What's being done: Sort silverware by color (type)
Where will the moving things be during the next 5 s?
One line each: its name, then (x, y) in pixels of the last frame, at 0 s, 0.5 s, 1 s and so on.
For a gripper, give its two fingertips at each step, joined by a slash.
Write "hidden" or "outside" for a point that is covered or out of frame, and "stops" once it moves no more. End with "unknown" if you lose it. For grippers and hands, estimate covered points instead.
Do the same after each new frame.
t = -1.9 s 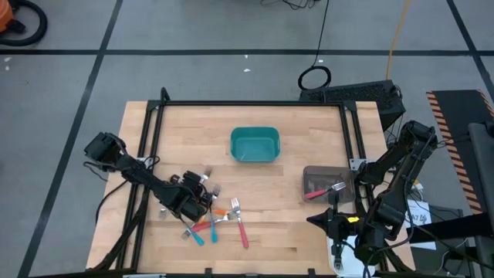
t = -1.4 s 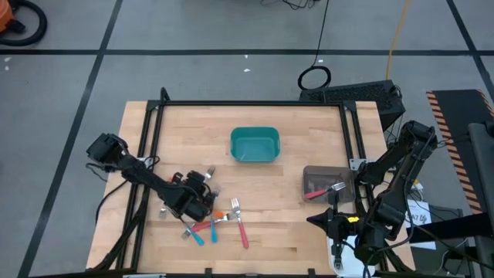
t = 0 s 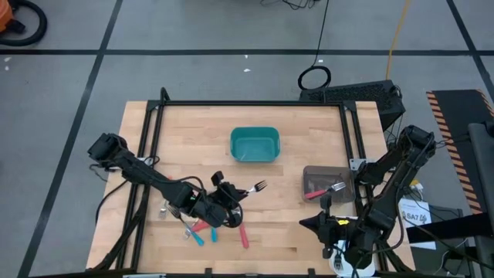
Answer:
pink-handled fork: (247, 193) (256, 195) (261, 198) (260, 202) (262, 207) (267, 216) (267, 218) (267, 218) (271, 213) (288, 200) (313, 183)
robot's left gripper: (247, 191)/(248, 193) (260, 197)/(261, 199) (261, 196)/(262, 198) (260, 201)/(261, 203) (261, 206)/(262, 209) (268, 214)/(268, 217) (268, 217)/(268, 219) (267, 217)/(267, 219) (268, 210)/(268, 219) (268, 204)/(269, 217) (268, 203)/(270, 216)
robot's right gripper: (299, 221)/(299, 221) (298, 222)/(298, 222) (296, 226)/(296, 222) (282, 219)/(285, 207) (286, 218)/(288, 205) (284, 222)/(283, 208) (278, 224)/(276, 212) (277, 221)/(277, 214) (282, 218)/(281, 211) (304, 206)/(304, 199) (329, 183)/(329, 177)

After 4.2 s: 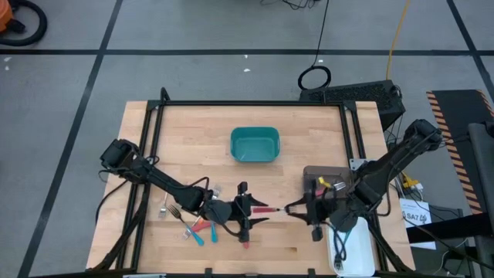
pink-handled fork: (273, 209) (298, 193) (323, 177) (323, 179) (324, 179) (331, 175) (329, 181) (327, 185) stops
robot's left gripper: (268, 205)/(269, 218) (268, 203)/(270, 216) (268, 203)/(269, 216) (268, 203)/(269, 216) (268, 203)/(269, 216) (268, 203)/(269, 216) (268, 203)/(269, 216) (268, 203)/(269, 216) (265, 204)/(267, 217) (256, 202)/(259, 214) (233, 192)/(240, 200)
robot's right gripper: (287, 213)/(286, 206) (317, 198)/(316, 191) (332, 178)/(333, 172) (336, 180)/(336, 174) (337, 179)/(338, 173) (343, 175)/(343, 169) (335, 182)/(336, 176) (338, 186)/(340, 175) (327, 201)/(326, 187) (303, 225)/(301, 212) (301, 231)/(298, 218)

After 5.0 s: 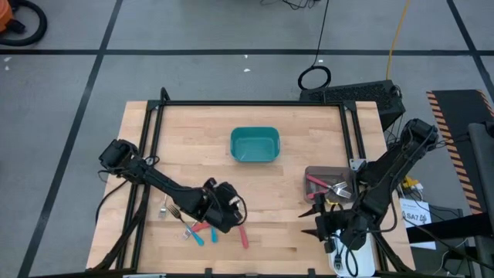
blue-handled fork: (212, 219) (212, 219) hidden hidden (213, 218) (213, 217) (216, 218) (221, 220) (225, 221) stops
robot's left gripper: (233, 192)/(240, 200) (219, 192)/(227, 199) (201, 204)/(211, 208) (206, 206)/(216, 210) (208, 203)/(217, 207) (211, 203)/(216, 206) (216, 204)/(220, 207) (223, 204)/(227, 207) (224, 200)/(228, 203) (218, 188)/(225, 195) (217, 188)/(224, 195)

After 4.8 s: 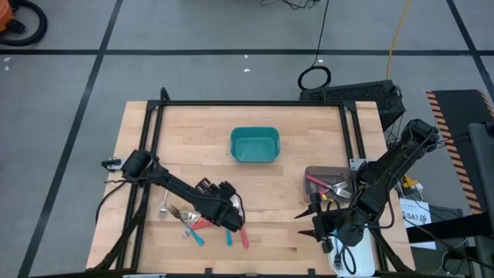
blue-handled fork: (226, 221) (226, 220) (227, 220) (227, 219) (227, 219) (227, 219) (228, 219) (233, 212) (238, 205) (243, 193) (254, 191)
robot's left gripper: (217, 189)/(224, 196) (220, 189)/(227, 196) (220, 188)/(223, 197) (222, 186)/(224, 196) (223, 193)/(223, 196) (220, 196)/(220, 196) (220, 192)/(220, 192) (222, 189)/(222, 189) (224, 188)/(224, 188) (226, 185)/(226, 185) (235, 188)/(235, 188)
robot's right gripper: (297, 232)/(295, 219) (298, 232)/(295, 218) (298, 232)/(295, 219) (298, 232)/(295, 219) (298, 233)/(295, 220) (298, 233)/(295, 220) (297, 230)/(294, 217) (291, 225)/(289, 212) (278, 224)/(278, 211) (276, 221)/(276, 208) (276, 217)/(278, 202)

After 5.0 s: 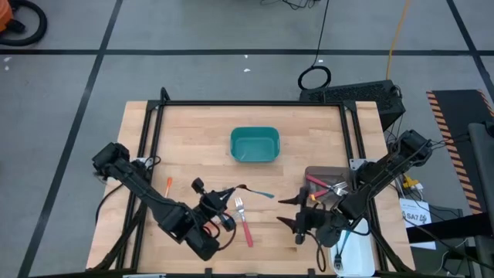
blue-handled fork: (254, 191) (262, 193) (269, 195) (275, 195) (283, 194) (288, 202) (289, 202) (288, 203) (288, 203) (282, 205) (270, 209)
robot's left gripper: (235, 188)/(235, 188) (245, 190)/(245, 190) (249, 194)/(249, 194) (251, 199)/(253, 201) (249, 203)/(252, 208) (255, 209)/(257, 214) (257, 201)/(261, 212) (267, 193)/(274, 209) (273, 198)/(274, 199) (267, 203)/(267, 204) (249, 210)/(249, 210)
robot's right gripper: (276, 217)/(278, 202) (274, 203)/(279, 189) (275, 194)/(277, 187) (279, 193)/(280, 193) (291, 195)/(291, 195) (300, 203)/(300, 203) (302, 204)/(302, 204) (300, 205)/(300, 205) (299, 203)/(299, 203) (295, 206)/(296, 200) (290, 194)/(295, 179)

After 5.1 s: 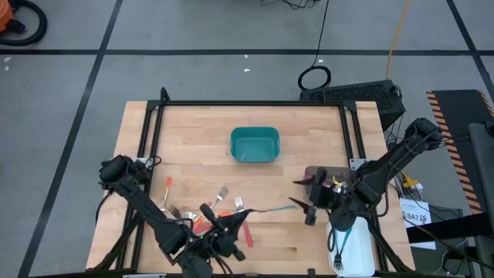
blue-handled fork: (270, 209) (280, 186) (289, 164) (291, 158) (280, 177) (286, 193) (291, 206) (293, 210) (294, 215) (296, 221) (300, 219)
robot's left gripper: (247, 211)/(248, 211) (246, 194)/(246, 194) (272, 140)/(272, 140) (279, 151)/(279, 151) (262, 175)/(262, 175) (257, 189)/(257, 189) (264, 200)/(264, 200) (261, 208)/(261, 208) (260, 214)/(260, 214) (262, 216)/(262, 216) (266, 214)/(266, 214)
robot's right gripper: (288, 196)/(293, 181) (278, 214)/(279, 199) (274, 221)/(274, 204) (288, 222)/(288, 205) (299, 223)/(301, 207) (278, 224)/(281, 208) (281, 214)/(286, 198) (299, 224)/(302, 206) (305, 229)/(308, 210) (310, 229)/(312, 213) (309, 223)/(309, 222)

